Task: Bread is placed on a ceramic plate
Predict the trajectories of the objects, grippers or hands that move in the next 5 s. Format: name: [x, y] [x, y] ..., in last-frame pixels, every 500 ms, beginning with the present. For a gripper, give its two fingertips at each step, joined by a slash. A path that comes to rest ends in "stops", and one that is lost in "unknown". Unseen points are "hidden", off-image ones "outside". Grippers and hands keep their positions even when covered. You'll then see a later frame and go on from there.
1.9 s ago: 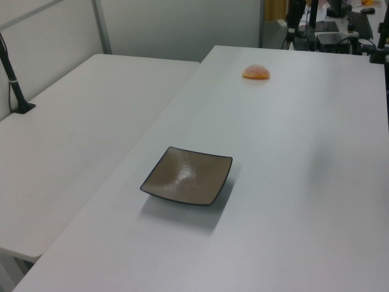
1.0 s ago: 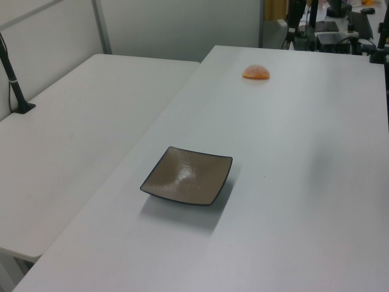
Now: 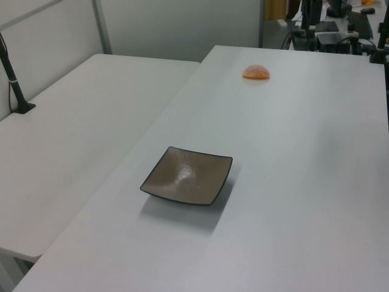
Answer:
sugared bread roll: [256, 72] [256, 72] [256, 72] [256, 72] [256, 72] [256, 72] [256, 72] [255, 72] [254, 65] [256, 51] [260, 41]
gripper: [304, 30]/[309, 38] [292, 20]/[291, 30] [281, 26]/[276, 38] [270, 43]/[264, 55] [264, 55]/[256, 68] [263, 61]/[255, 73] [263, 65]/[254, 77] [259, 70]/[255, 75] [257, 63]/[253, 68] [259, 49]/[255, 54] [264, 37]/[260, 42]

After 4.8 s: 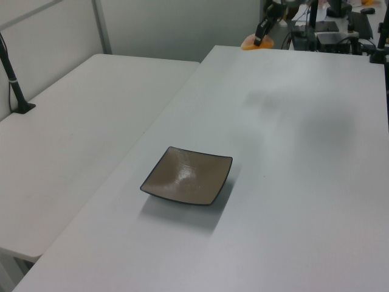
sugared bread roll: [257, 43] [263, 40] [252, 56] [234, 84] [207, 123] [191, 154] [185, 175] stops
gripper: [261, 41]/[257, 45] [267, 37]/[264, 41] [255, 54]/[251, 58] [238, 80]/[233, 86] [211, 116]/[206, 124] [195, 149]/[190, 158] [190, 171]/[185, 181] [190, 172]/[182, 186] [187, 150]/[175, 171] [208, 105]/[189, 120] [253, 67]/[230, 77]

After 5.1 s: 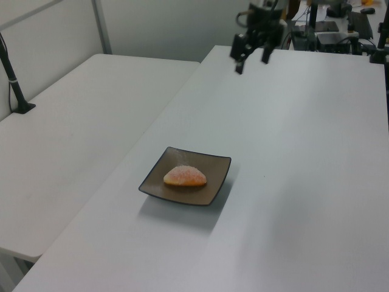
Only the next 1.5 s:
gripper: [263, 63]/[239, 72] [305, 41]/[283, 49] [305, 34]/[296, 43] [293, 39]/[291, 49]

